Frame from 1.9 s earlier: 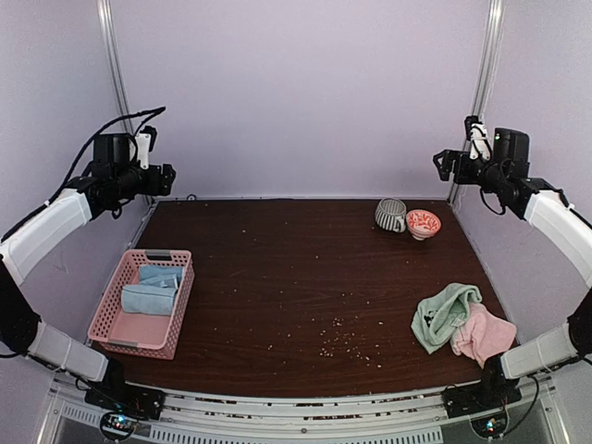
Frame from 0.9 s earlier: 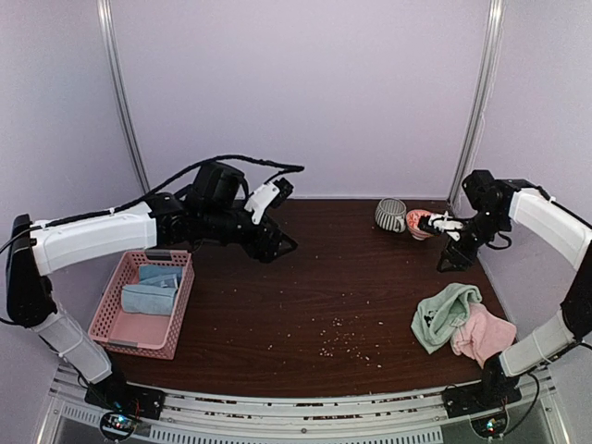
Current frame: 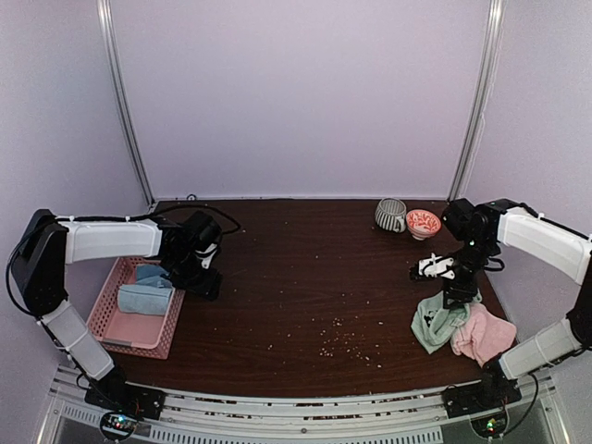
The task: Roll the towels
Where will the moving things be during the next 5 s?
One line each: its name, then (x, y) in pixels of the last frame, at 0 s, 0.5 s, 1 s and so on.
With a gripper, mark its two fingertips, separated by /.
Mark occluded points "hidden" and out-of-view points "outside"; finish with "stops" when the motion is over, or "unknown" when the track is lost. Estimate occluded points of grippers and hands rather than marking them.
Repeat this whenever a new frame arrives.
green panda towel: (443, 315) (442, 317) (378, 270) (368, 310) (369, 310) (369, 310) (369, 310) (368, 294) (385, 288) (391, 287) (391, 286)
robot's left gripper: (195, 288)/(217, 296) (250, 270)/(271, 276) (251, 236)/(274, 239) (237, 220)/(262, 223) (287, 269)/(297, 278) (286, 289)/(298, 299) (285, 287)/(297, 297) (284, 285)/(297, 295) (291, 278)/(303, 289) (328, 300)/(336, 313) (347, 308)/(354, 322)
robot's right gripper: (445, 307)/(445, 290) (441, 311)/(441, 306) (366, 225)/(366, 225) (425, 281)/(425, 270) (418, 312)/(417, 299) (391, 338)/(389, 326) (386, 342)/(385, 331) (383, 271)/(383, 271) (434, 212)/(434, 212) (423, 248)/(423, 248) (419, 242)/(419, 242)

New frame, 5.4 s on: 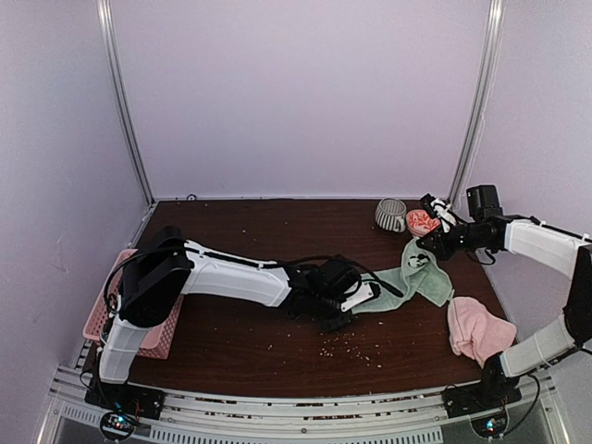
green panda towel: (391, 285) (385, 281) (375, 274) (369, 286) (375, 285) (378, 285) (378, 285) (378, 285) (371, 284) (388, 249) (391, 251)
robot's left gripper: (345, 313)/(346, 314) (310, 231)/(311, 232) (291, 240)/(291, 240) (282, 264)/(288, 274) (285, 277)/(292, 288) (277, 269)/(287, 279) (287, 277)/(294, 283) (287, 280)/(289, 282) (279, 272)/(279, 272) (256, 189)/(256, 190) (302, 276)/(309, 286)
robot's right gripper: (417, 242)/(417, 242) (427, 165)/(427, 165) (435, 207)/(435, 207) (422, 250)/(422, 250) (420, 248)/(420, 248) (419, 248)/(419, 248) (417, 249)/(417, 249) (416, 250)/(416, 250) (416, 250)/(416, 250) (430, 180)/(430, 180) (424, 226)/(424, 226)

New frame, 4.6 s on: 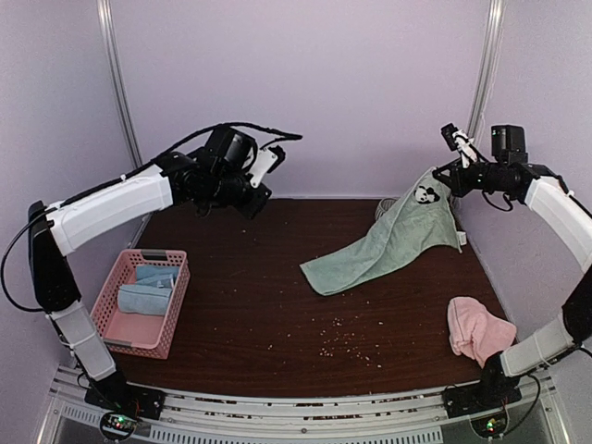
green panda towel: (392, 241) (390, 254) (390, 255) (390, 255) (390, 255) (389, 256) (389, 256) (389, 256) (389, 257) (389, 256) (369, 190)
robot's left gripper: (265, 199)/(267, 200) (314, 274)/(320, 284) (347, 275)/(353, 285) (344, 286)/(348, 295) (340, 282)/(343, 287) (340, 281)/(342, 285) (341, 277)/(344, 281) (346, 281)/(347, 283) (343, 278)/(344, 282) (340, 282)/(340, 283) (274, 168)/(274, 168)
robot's right gripper: (434, 174)/(434, 174) (423, 225)/(423, 225) (421, 224)/(421, 224) (420, 225)/(420, 225) (420, 225)/(420, 225) (420, 227)/(420, 227) (419, 229)/(419, 229) (418, 229)/(418, 229) (418, 230)/(418, 230) (417, 232)/(417, 232) (450, 142)/(450, 142)

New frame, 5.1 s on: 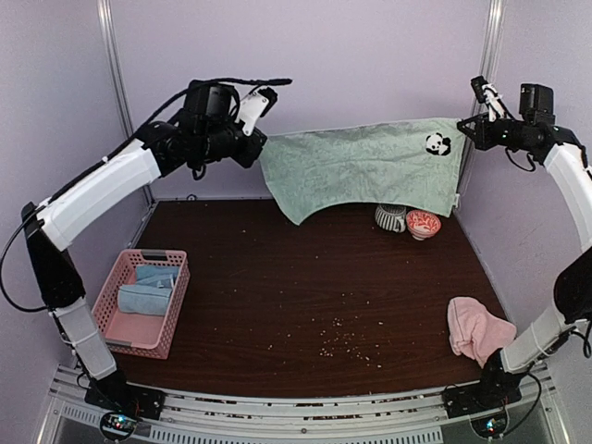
green panda towel: (362, 166) (364, 256) (335, 287) (333, 291) (333, 291) (333, 292) (334, 295) (331, 310) stops
robot's left gripper: (262, 139)/(262, 139) (257, 221)/(257, 221) (241, 220)/(242, 220) (242, 223)/(256, 229) (241, 287)/(241, 287) (249, 312)/(249, 312) (248, 326)/(248, 326) (245, 344)/(247, 345) (254, 273)/(254, 273) (248, 278)/(249, 278) (244, 266)/(250, 268)
robot's right gripper: (459, 125)/(459, 125) (462, 204)/(462, 204) (438, 240)/(440, 239) (432, 218)/(439, 216) (411, 292)/(412, 286) (416, 325)/(416, 321) (419, 322)/(419, 319) (431, 325)/(431, 318) (405, 262)/(408, 259) (403, 267)/(406, 266) (400, 261)/(404, 259)

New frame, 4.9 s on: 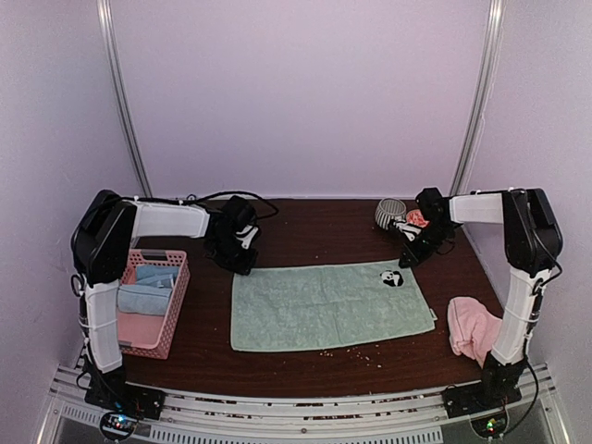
green panda towel: (328, 306) (328, 306) (328, 306) (328, 306) (328, 306) (328, 304) (327, 279) (326, 283) (328, 289) (333, 277) (332, 284)
robot's left gripper: (246, 271)/(248, 272) (226, 255)/(239, 257) (235, 270)/(244, 272) (240, 271)/(240, 272) (240, 271)/(240, 272) (237, 267)/(238, 267) (236, 242)/(236, 242) (234, 252)/(234, 252) (234, 268)/(234, 268) (237, 247)/(238, 247) (236, 258)/(237, 259)
robot's right gripper: (401, 265)/(405, 262) (401, 250)/(406, 247) (402, 250)/(408, 247) (400, 258)/(407, 255) (401, 258)/(404, 257) (403, 254)/(403, 254) (407, 227)/(407, 227) (408, 242)/(408, 242) (414, 252)/(414, 252) (410, 225)/(410, 225) (416, 239)/(416, 239)

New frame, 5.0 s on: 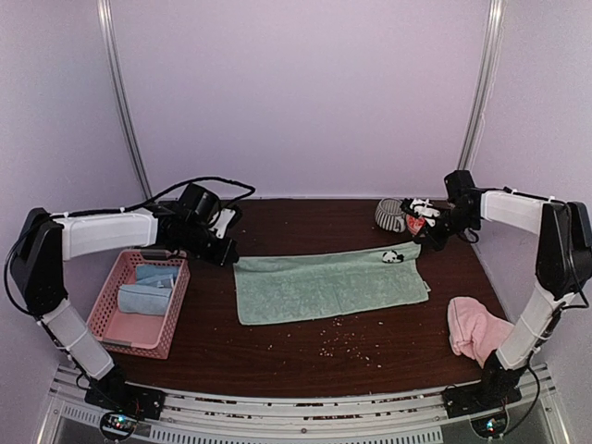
green panda towel: (332, 284) (330, 293) stops
robot's left gripper: (236, 258)/(237, 259) (236, 275)/(237, 276) (240, 288)/(240, 288) (241, 298)/(241, 298) (241, 305)/(241, 306) (241, 307)/(241, 307) (238, 309)/(239, 310) (240, 281)/(245, 284) (261, 289)/(267, 291) (261, 294)/(266, 296) (257, 298)/(263, 300)
robot's right gripper: (416, 239)/(416, 239) (417, 266)/(417, 266) (425, 263)/(425, 263) (427, 268)/(427, 268) (428, 282)/(428, 282) (429, 292)/(429, 291) (431, 300)/(431, 298) (429, 284)/(429, 280) (423, 267)/(427, 262) (417, 280)/(422, 278) (417, 278)/(417, 278)

